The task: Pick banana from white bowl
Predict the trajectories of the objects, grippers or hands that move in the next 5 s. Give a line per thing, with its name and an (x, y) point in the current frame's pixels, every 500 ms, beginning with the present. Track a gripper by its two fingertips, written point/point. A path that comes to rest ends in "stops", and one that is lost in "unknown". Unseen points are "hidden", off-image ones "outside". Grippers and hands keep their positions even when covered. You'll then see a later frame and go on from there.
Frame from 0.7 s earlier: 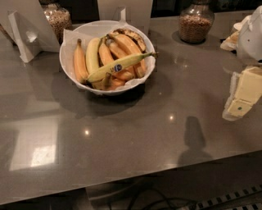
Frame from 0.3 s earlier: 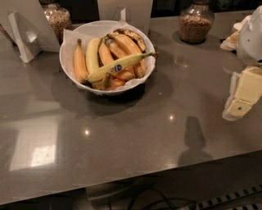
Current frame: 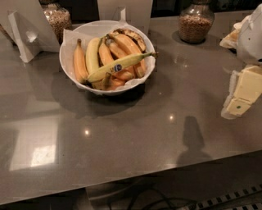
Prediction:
robot gripper: (220, 44)/(224, 116) (200, 30)/(203, 104) (186, 20)/(190, 96) (175, 13)/(181, 90) (158, 10)/(168, 86) (141, 15)/(154, 81) (130, 32)/(140, 67) (119, 34)/(129, 67) (111, 39)/(122, 70) (108, 45)/(118, 74) (109, 52)/(117, 77)

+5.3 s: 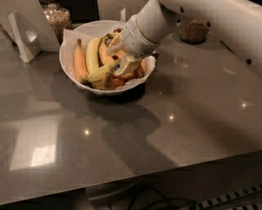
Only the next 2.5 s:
yellow banana with blue sticker: (119, 65) (118, 68) (118, 69) (118, 69) (124, 63) (130, 56)
robot gripper: (108, 54)/(115, 75) (107, 56)/(115, 76) (107, 58)/(115, 77) (108, 61)/(115, 78) (113, 54)/(120, 72) (118, 47)/(124, 65)

